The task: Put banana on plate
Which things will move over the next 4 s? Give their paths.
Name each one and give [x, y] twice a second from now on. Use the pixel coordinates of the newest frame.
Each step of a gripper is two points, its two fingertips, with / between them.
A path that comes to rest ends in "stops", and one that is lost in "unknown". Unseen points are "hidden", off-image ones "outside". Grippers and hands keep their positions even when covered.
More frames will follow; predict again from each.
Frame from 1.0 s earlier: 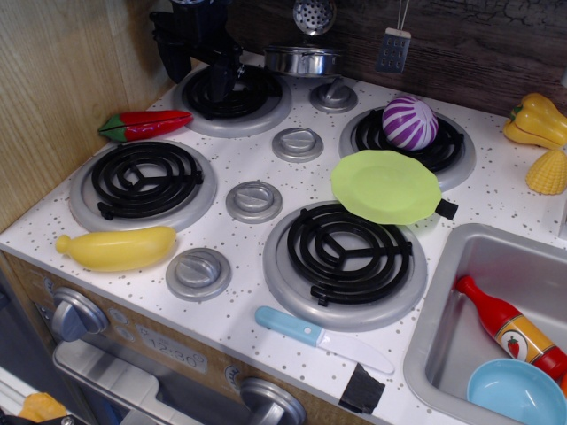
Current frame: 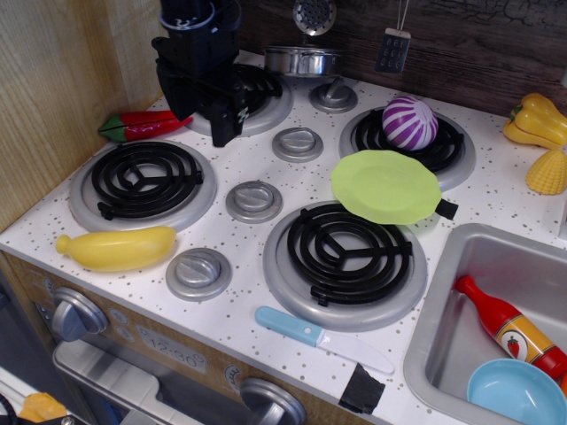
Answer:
yellow toy banana: [119, 249] [119, 249] [119, 249] [106, 248] [92, 253] [160, 177] [290, 127] [353, 142] [364, 179]
black robot gripper: [182, 119]/[220, 145] [145, 160]/[178, 198] [110, 217]/[143, 257] [95, 232]/[128, 274] [99, 241]/[127, 274] [177, 161]/[209, 191] [292, 123]/[330, 140] [348, 135]/[389, 154] [356, 156]/[413, 175]

